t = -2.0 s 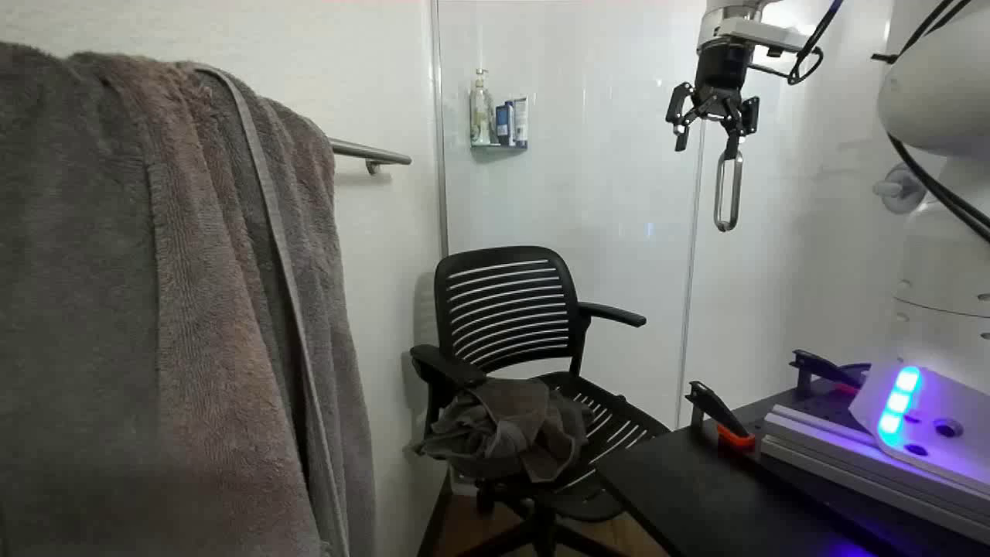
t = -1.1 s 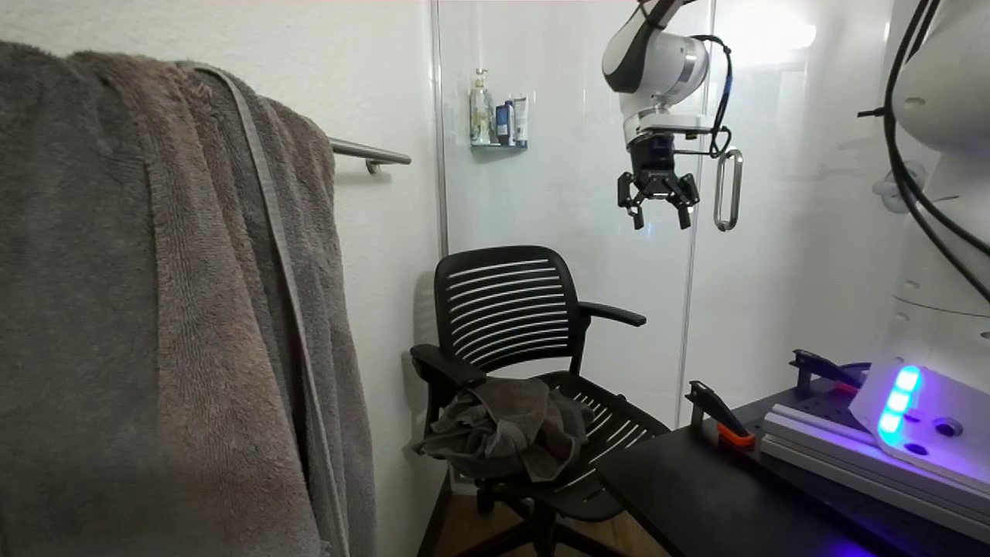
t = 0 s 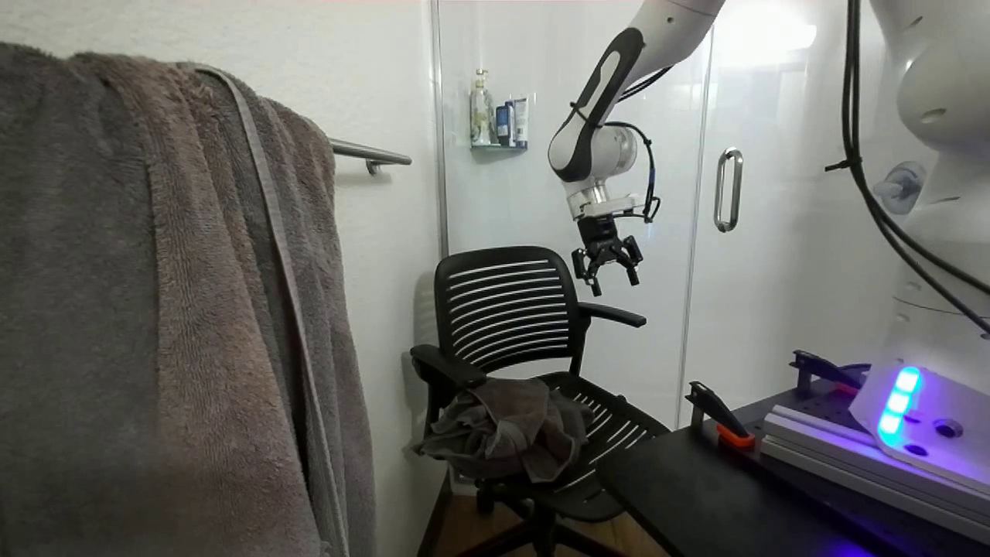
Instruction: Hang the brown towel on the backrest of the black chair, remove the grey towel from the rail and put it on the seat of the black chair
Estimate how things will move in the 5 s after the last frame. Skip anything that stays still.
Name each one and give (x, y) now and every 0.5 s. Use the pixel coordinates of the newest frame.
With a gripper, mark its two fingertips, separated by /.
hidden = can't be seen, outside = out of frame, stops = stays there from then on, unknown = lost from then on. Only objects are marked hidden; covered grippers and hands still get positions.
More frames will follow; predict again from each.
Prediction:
gripper: (634, 285)/(601, 295) (603, 317)/(574, 333) (592, 324)/(563, 336) (575, 363)/(544, 367) (568, 373)/(536, 377) (535, 400)/(501, 401) (539, 409)/(504, 411) (546, 420)/(510, 420) (532, 420)/(496, 422) (527, 423)/(500, 425) (519, 427)/(510, 428)

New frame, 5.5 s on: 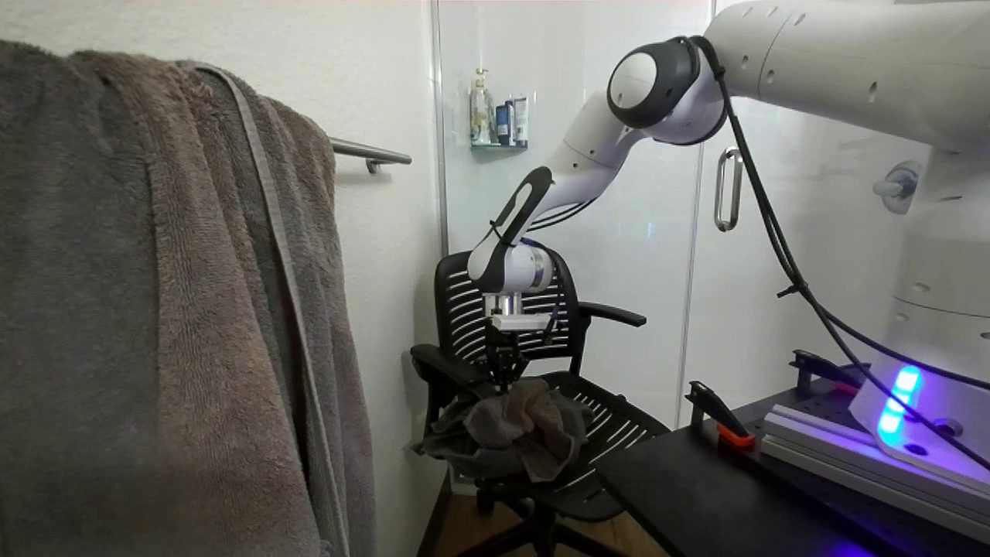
brown towel: (521, 424) (519, 402) (501, 354) (500, 336) (499, 276) (497, 205) (505, 165) (513, 138) (497, 158) (504, 165) (480, 161)
gripper: (506, 402)/(504, 403) (487, 344)/(485, 345) (491, 269)/(489, 270) (495, 255)/(493, 256) (484, 181)/(482, 182) (489, 62)/(487, 63) (525, 56)/(524, 56) outside (506, 31)/(504, 32) (504, 45)/(503, 46) (479, 52)/(478, 53)

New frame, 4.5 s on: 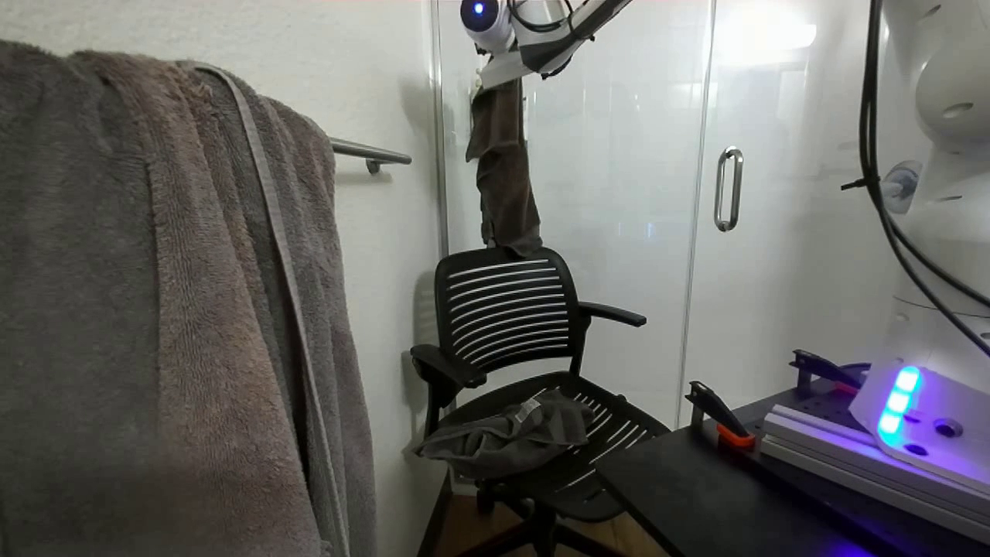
brown towel: (504, 166) (478, 161) (454, 157) (453, 161) (462, 174) (486, 201) (505, 222) (513, 237) (517, 249) (517, 286) (515, 320)
gripper: (504, 47)/(503, 48) (477, 52)/(475, 52) (448, 21)/(446, 22) (460, 39)/(458, 39) (469, 40)/(468, 40) (490, 85)/(489, 85) (522, 121)/(520, 121) (543, 152)/(541, 152) (549, 178)/(547, 178) (552, 188)/(534, 187) (561, 169)/(525, 170)

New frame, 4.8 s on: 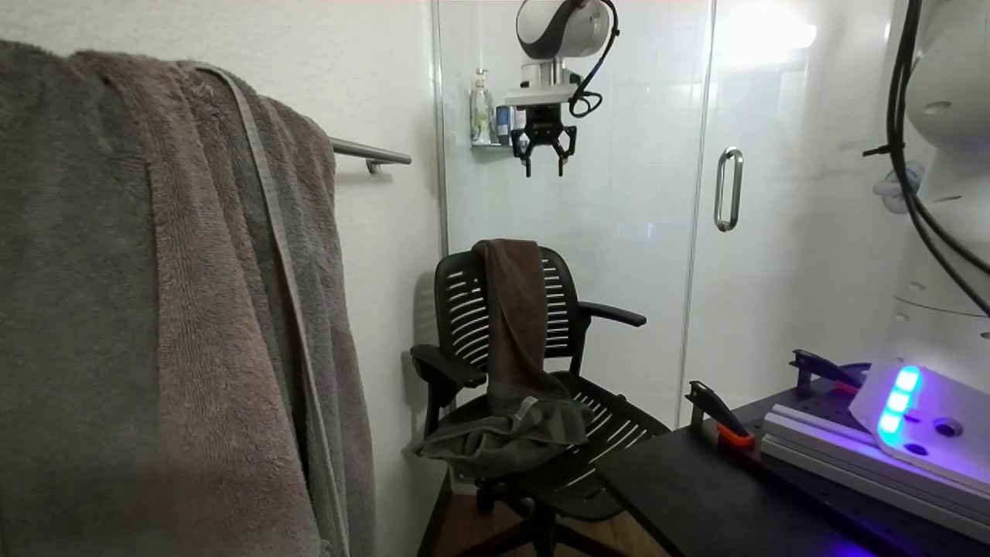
gripper: (559, 175)/(530, 176) (558, 171)/(521, 171) (524, 193)/(484, 185) (526, 161)/(478, 155) (541, 142)/(496, 143) (521, 180)/(483, 184) (478, 209)/(449, 225) (501, 102)/(487, 124) (477, 8)/(467, 54) outside/(412, 21) outside

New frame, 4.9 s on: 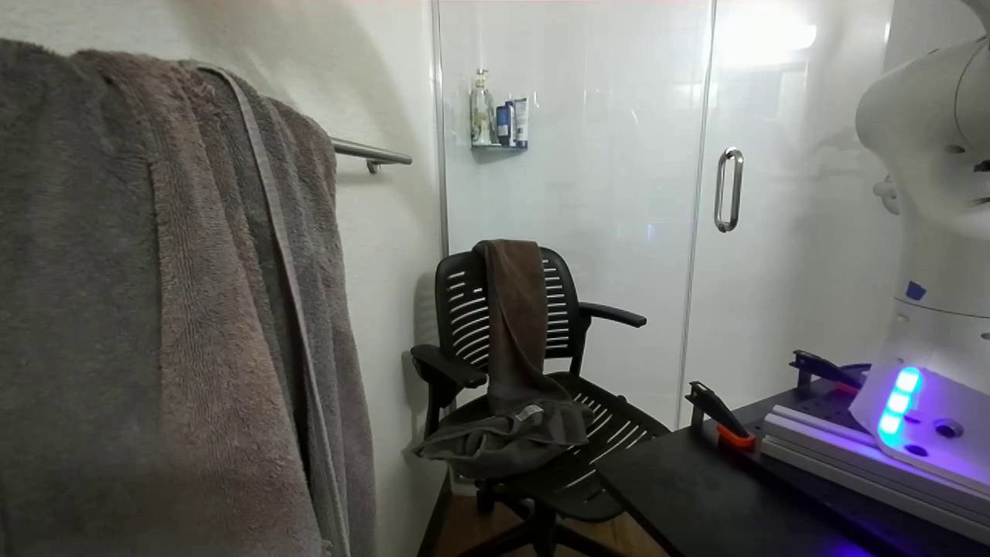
gripper: outside outside outside outside outside outside outside (592, 6)/(501, 34) outside/(509, 24) (554, 23)/(472, 46) (408, 44)/(334, 41)

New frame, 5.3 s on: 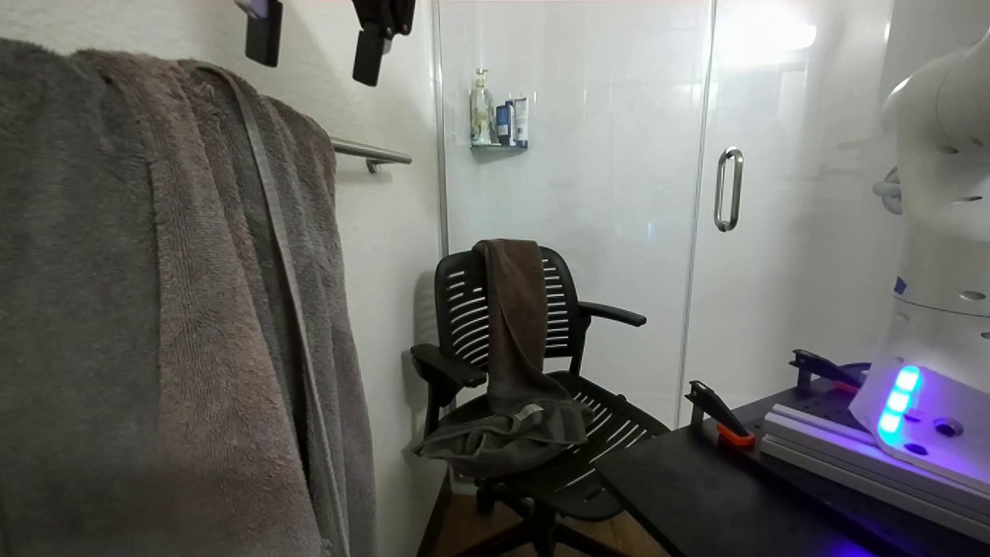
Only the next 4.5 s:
gripper: (358, 78)/(268, 59) (361, 99)/(281, 89) (310, 135)/(229, 113) (286, 145)/(230, 129) (273, 144)/(240, 136) (309, 144)/(232, 130) (310, 125)/(226, 120) (302, 154)/(230, 153) (263, 156)/(235, 155) (271, 116)/(260, 115)

